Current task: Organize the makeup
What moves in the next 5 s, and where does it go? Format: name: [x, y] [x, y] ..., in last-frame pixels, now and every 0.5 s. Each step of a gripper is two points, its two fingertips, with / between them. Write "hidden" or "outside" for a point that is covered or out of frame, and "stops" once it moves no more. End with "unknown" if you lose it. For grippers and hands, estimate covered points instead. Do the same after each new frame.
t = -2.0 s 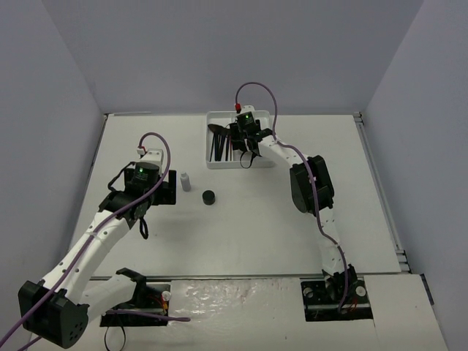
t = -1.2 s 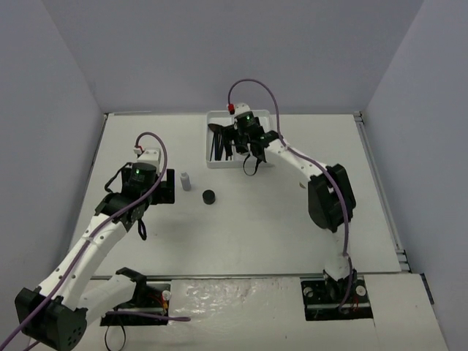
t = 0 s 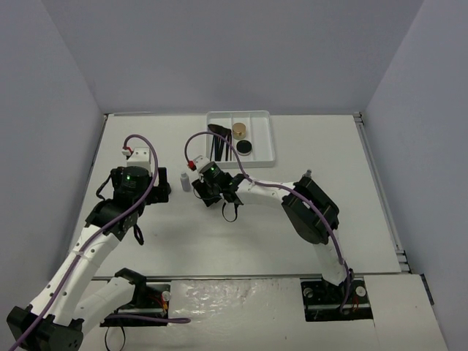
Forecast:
wide black-lidded jar: [244, 148] [244, 148] [244, 148] [244, 148] [243, 146] [243, 143] hidden hidden hidden hidden [240, 137]
small black jar: [209, 197] [227, 167] [246, 150] [246, 149] [243, 148] [243, 146] [242, 145] [242, 144] [243, 145] stops
robot's right gripper: [204, 198]/[211, 193] [219, 167]/[228, 163] [241, 143]/[249, 141] [241, 150]/[250, 149] [238, 145]/[246, 143] [237, 144]/[246, 142] [239, 146]/[247, 145] [237, 142]/[245, 141] [237, 137]/[245, 136] [241, 146]/[249, 144] [238, 145]/[247, 143]

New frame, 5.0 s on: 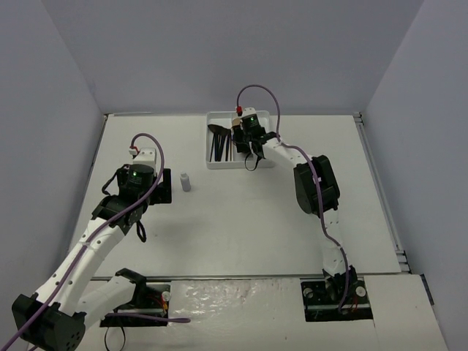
small black jar: hidden hidden [165, 189] hidden hidden [165, 189] [165, 190] [168, 191] [207, 190] [237, 187] [244, 154]
robot's left gripper: [137, 189]/[165, 189] [137, 189]/[165, 189] [144, 192]/[171, 193] [153, 191]/[177, 187] [156, 193]/[173, 185] [157, 191]/[171, 182] [159, 189]/[170, 182] [157, 193]/[165, 188] [201, 185]/[211, 185] [237, 182]/[245, 184] [243, 150]/[252, 152]
robot's right gripper: [239, 145]/[247, 144] [235, 143]/[243, 141] [233, 138]/[250, 134] [245, 132]/[267, 128] [260, 143]/[285, 141] [263, 150]/[287, 148] [261, 152]/[285, 150] [261, 154]/[285, 151] [263, 154]/[287, 151] [269, 157]/[294, 155] [273, 162]/[299, 160]

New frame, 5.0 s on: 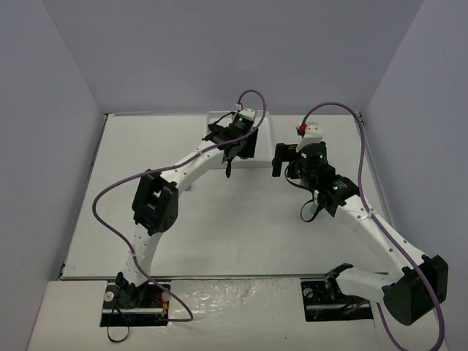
mint green bottle: [317, 205] [317, 205] [317, 205] [317, 205] [317, 205] hidden hidden [303, 185] hidden [260, 127] [264, 129]
robot's left gripper: [243, 150]/[252, 151] [242, 156]/[250, 158] [236, 150]/[255, 154] [218, 127]/[243, 131] [174, 163]/[201, 166] [162, 171]/[190, 173] [163, 173]/[190, 175] [161, 175]/[188, 178] [146, 188]/[174, 188] [143, 199]/[171, 199] [141, 198]/[169, 198]
robot's right gripper: [273, 162]/[299, 160] [279, 165]/[305, 164] [284, 166]/[310, 167] [301, 180]/[325, 188] [308, 195]/[330, 205] [310, 198]/[324, 206] [315, 201]/[320, 204] [294, 166]/[300, 167] [263, 118]/[269, 117] [255, 125]/[260, 124] [259, 127]/[264, 126]

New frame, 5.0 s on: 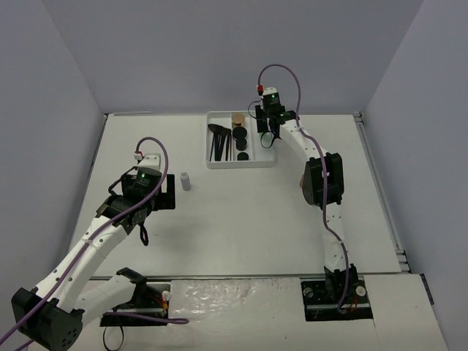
round tan foundation bottle: [306, 180] [306, 180] [306, 180] [306, 180] [306, 180] [306, 180] [306, 180] [306, 178] hidden [265, 143] [263, 140]
robot's right gripper: [259, 127]/[264, 126] [259, 128]/[265, 127] [253, 127]/[271, 125] [275, 122]/[298, 121] [291, 171]/[312, 173] [298, 172]/[311, 174] [300, 175]/[311, 177] [301, 177]/[308, 178] [282, 135]/[289, 135] [262, 141]/[269, 141] [260, 140]/[266, 139]

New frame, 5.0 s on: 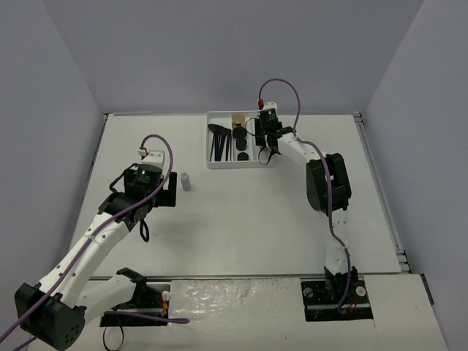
pale lavender bottle: [186, 182] [186, 182] [186, 182] [186, 182] hidden [186, 182] hidden hidden hidden [268, 146] [266, 146]
robot's left gripper: [142, 192]/[170, 194] [142, 192]/[170, 194] [142, 192]/[170, 194] [133, 189]/[161, 189] [120, 190]/[150, 187] stops
robot's right gripper: [260, 139]/[266, 139] [259, 136]/[266, 136] [256, 139]/[273, 138] [221, 143]/[242, 134] [184, 183]/[199, 168] [174, 186]/[186, 173] [178, 182]/[182, 178] [200, 163]/[205, 159] [267, 136]/[272, 135] [264, 142]/[270, 142] [262, 143]/[267, 142]

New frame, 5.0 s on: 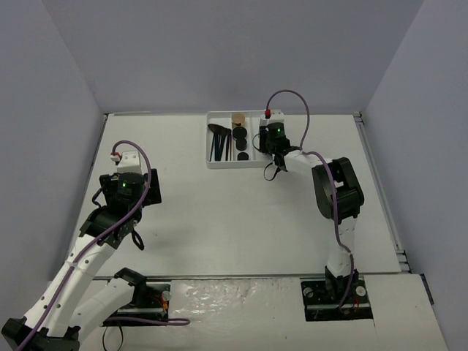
beige bottle with black cap: [150, 184] [150, 184] [150, 184] [150, 184] hidden [150, 184] [150, 184] [167, 170] [245, 176] [246, 181] [247, 184]
robot's left gripper: [122, 191]/[151, 188] [122, 191]/[151, 188] [122, 191]/[152, 188] [123, 191]/[152, 188] [136, 191]/[163, 186] [138, 187]/[161, 179] [146, 185]/[158, 180] [173, 173]/[179, 171] [243, 180]/[249, 182] [240, 186]/[255, 193] [213, 155]/[237, 160]
robot's right gripper: [262, 143]/[267, 142] [262, 139]/[268, 139] [262, 136]/[268, 136] [256, 143]/[274, 142] [264, 141]/[287, 140] [279, 142]/[305, 144] [280, 151]/[305, 152] [280, 152]/[305, 153] [281, 156]/[307, 157] [281, 161]/[306, 161] [262, 161]/[286, 154]

